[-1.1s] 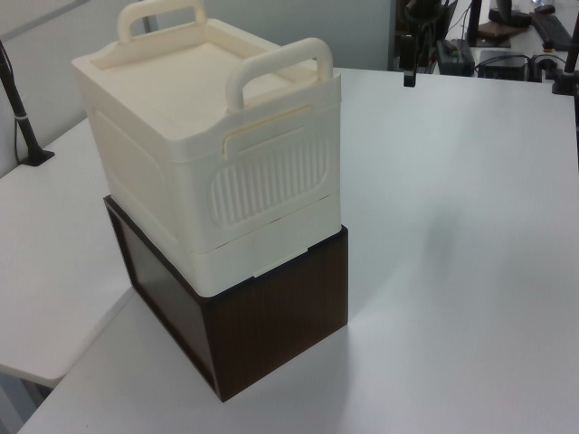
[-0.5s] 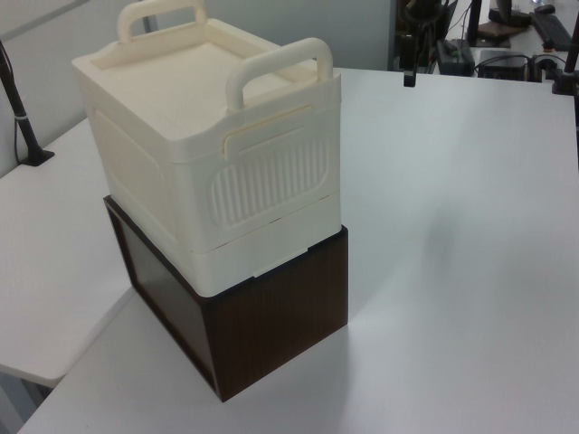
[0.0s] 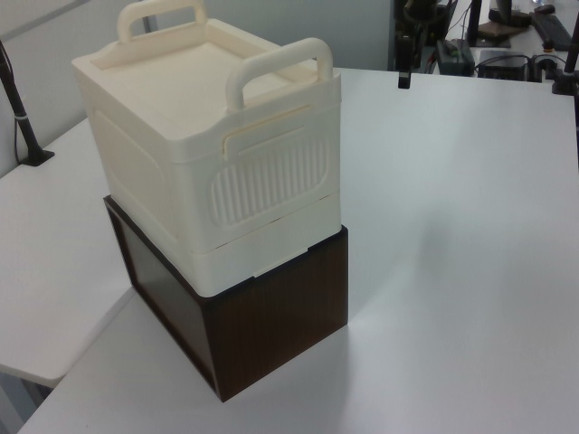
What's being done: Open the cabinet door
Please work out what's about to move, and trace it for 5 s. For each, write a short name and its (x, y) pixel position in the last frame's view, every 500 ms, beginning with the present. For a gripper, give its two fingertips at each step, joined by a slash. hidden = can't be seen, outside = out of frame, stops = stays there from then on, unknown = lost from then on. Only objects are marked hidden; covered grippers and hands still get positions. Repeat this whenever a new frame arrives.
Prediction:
gripper: (414, 70)/(405, 89) (385, 92)/(393, 114) (364, 99)/(390, 113) (333, 116)/(365, 133) (327, 125)/(354, 141) (317, 129)/(336, 142) (321, 133)/(333, 140) (325, 136)/(330, 140) (334, 133)/(339, 136) (370, 93)/(390, 103) (377, 52)/(397, 62)

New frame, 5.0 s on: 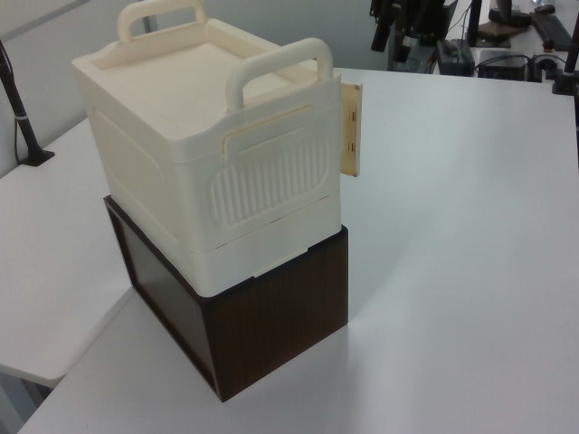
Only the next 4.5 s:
cream plastic cabinet door: (296, 112) (296, 112) (296, 112) (297, 111) (303, 100) (299, 84) (284, 75) (272, 72) stops
gripper: (377, 52)/(397, 62) (355, 57)/(379, 70) (344, 88)/(370, 100) (338, 97)/(364, 111) (336, 74)/(355, 88) (346, 75)/(362, 90) (357, 71)/(369, 86) (373, 70)/(375, 87) (403, 73)/(396, 93) (420, 64)/(408, 84)

